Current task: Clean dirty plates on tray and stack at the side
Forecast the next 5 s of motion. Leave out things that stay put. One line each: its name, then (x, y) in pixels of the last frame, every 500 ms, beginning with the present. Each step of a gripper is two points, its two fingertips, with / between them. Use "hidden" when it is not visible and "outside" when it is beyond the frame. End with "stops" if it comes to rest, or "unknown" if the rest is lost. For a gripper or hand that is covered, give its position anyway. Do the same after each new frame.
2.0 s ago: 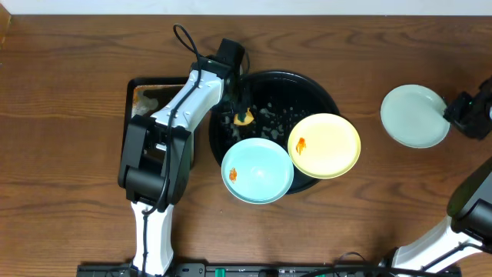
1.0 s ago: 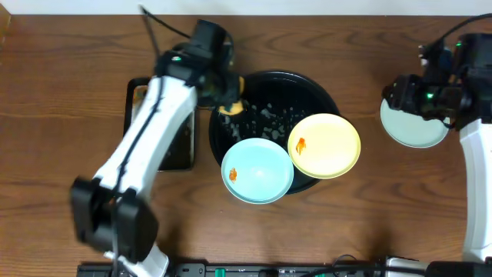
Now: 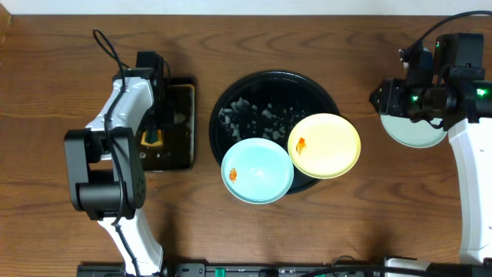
yellow plate: (324, 145) (324, 145) (324, 145) (324, 145) (324, 145) (323, 145) (322, 139) (308, 117) (291, 112) stops
robot's left gripper: (148, 128)/(163, 127) (152, 127)/(160, 127) (156, 128)/(165, 127) (156, 125)/(169, 123) (157, 127)/(170, 125) (157, 127)/(171, 125) (158, 127)/(171, 125) (158, 127)/(171, 125) (158, 127)/(171, 125) (157, 131)/(172, 129) (143, 124)/(166, 121)
robot's right gripper: (370, 98)/(387, 100) (367, 108)/(382, 110) (365, 115)/(380, 117) (344, 144)/(352, 145) (350, 143)/(363, 145) (356, 147)/(365, 149) (356, 140)/(356, 140) (339, 111)/(339, 111) (321, 109)/(328, 110) (320, 105)/(340, 104) (324, 120)/(344, 120)

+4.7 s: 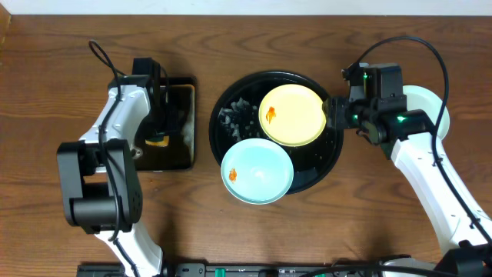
yellow and green sponge: (158, 134) (159, 135) (162, 137) (163, 135) (164, 136) (169, 132) (172, 133) (171, 137) (167, 137) (163, 136) (163, 137)
robot's left gripper: (154, 135)/(175, 133) (148, 125)/(166, 124) (165, 136)/(166, 136) (156, 125)/(175, 123) (161, 126)/(172, 125) (162, 119)/(174, 118) (158, 127)/(177, 124) (173, 132)/(175, 132) (156, 126)/(176, 123) (156, 135)/(172, 132) (155, 140)/(174, 137)
robot's right gripper: (323, 107)/(345, 106) (324, 121)/(344, 120) stops

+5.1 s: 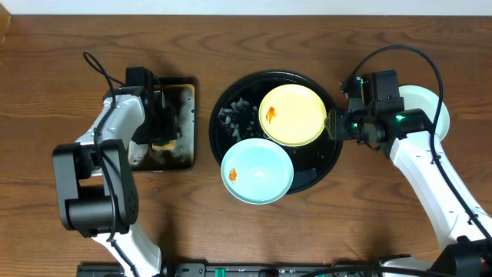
yellow and green sponge: (163, 137) (163, 136) (164, 135) (163, 135) (162, 132) (164, 133) (170, 127) (214, 113) (257, 100) (274, 106) (282, 117)
robot's left gripper: (155, 138)/(173, 135) (155, 131)/(170, 128) (159, 129)/(168, 128) (163, 131)/(165, 131) (160, 126)/(162, 126) (164, 131)/(166, 131) (159, 117)/(160, 117) (169, 112)/(171, 111) (257, 93)/(259, 93) (282, 116)/(283, 116) (284, 115)/(285, 115)
robot's right gripper: (325, 123)/(342, 122) (325, 123)/(342, 122) (326, 123)/(342, 122) (326, 123)/(342, 122) (326, 123)/(342, 122) (326, 123)/(342, 122) (324, 122)/(343, 121) (322, 120)/(340, 119) (321, 123)/(334, 124) (316, 122)/(324, 123) (319, 119)/(320, 119)

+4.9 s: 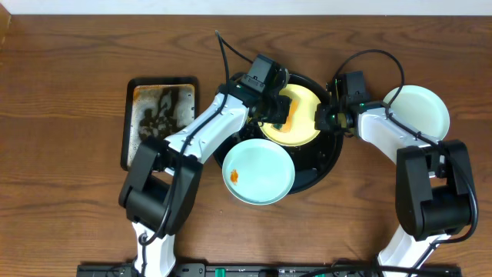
yellow plate: (290, 115) (290, 115) (290, 116) (284, 118) (285, 122) (299, 121) (313, 110) (326, 97) (327, 98) (327, 98) (343, 103)
yellow and green sponge: (283, 115) (280, 120) (274, 116) (272, 116) (260, 108) (248, 115) (245, 116) stops
robot's left gripper: (284, 113)/(286, 114) (280, 120)/(281, 120) (263, 113)/(264, 114) (252, 113)/(254, 113) (243, 106)/(244, 106) (240, 110)/(242, 110) stops
robot's right gripper: (319, 119)/(320, 119) (320, 119)/(320, 119) (320, 121)/(320, 121) (315, 123)/(315, 123) (315, 124)/(315, 124) (326, 123)/(326, 123) (348, 92)/(348, 92) (340, 84)/(340, 84) (341, 83)/(341, 83) (341, 83)/(341, 83) (362, 97)/(362, 97)

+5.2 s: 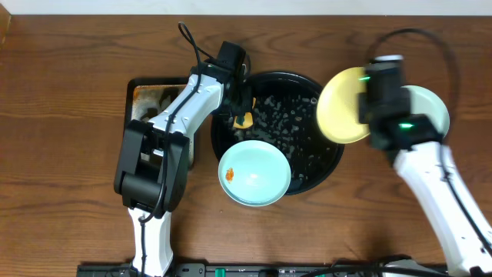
yellow plate: (350, 105) (391, 113) (415, 117) stops
light blue plate: (254, 173) (254, 173) (254, 173) (254, 173) (254, 173) (254, 173) (254, 173) (254, 173) (264, 163) (270, 149) (272, 144)
yellow and green sponge: (244, 115) (244, 115) (244, 115) (242, 110) (231, 103) (192, 121) (159, 135) stops
robot's left gripper: (242, 110)/(244, 110) (242, 110)/(244, 110) (242, 110)/(244, 110) (242, 111)/(244, 111) (218, 92)/(222, 92) (148, 119)/(153, 118) (150, 132)/(169, 130) stops
robot's right gripper: (386, 96)/(386, 96) (447, 128)/(447, 128) (456, 128)/(456, 128) (448, 109)/(464, 125) (392, 97)/(412, 105) (327, 128)/(349, 129) (293, 146)/(315, 143) (280, 168)/(288, 165) (296, 150)/(296, 150) (296, 129)/(313, 123) (295, 121)/(311, 115)

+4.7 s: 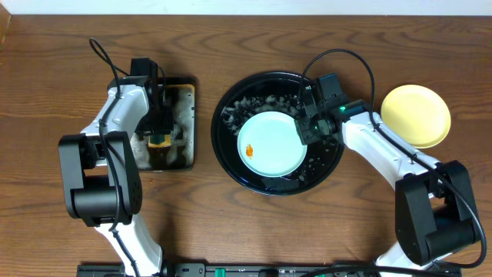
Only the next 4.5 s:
robot's left gripper: (154, 132)/(165, 131) (153, 131)/(165, 131) (153, 131)/(165, 131) (153, 132)/(166, 131) (152, 132)/(166, 131) (145, 123)/(163, 121) (155, 142)/(164, 141) (158, 146)/(159, 146) (150, 123)/(157, 122) (156, 131)/(163, 130)
robot's right gripper: (298, 131)/(314, 126) (297, 125)/(307, 121) (299, 133)/(302, 132) (304, 135)/(304, 135) (307, 132)/(307, 132) stops

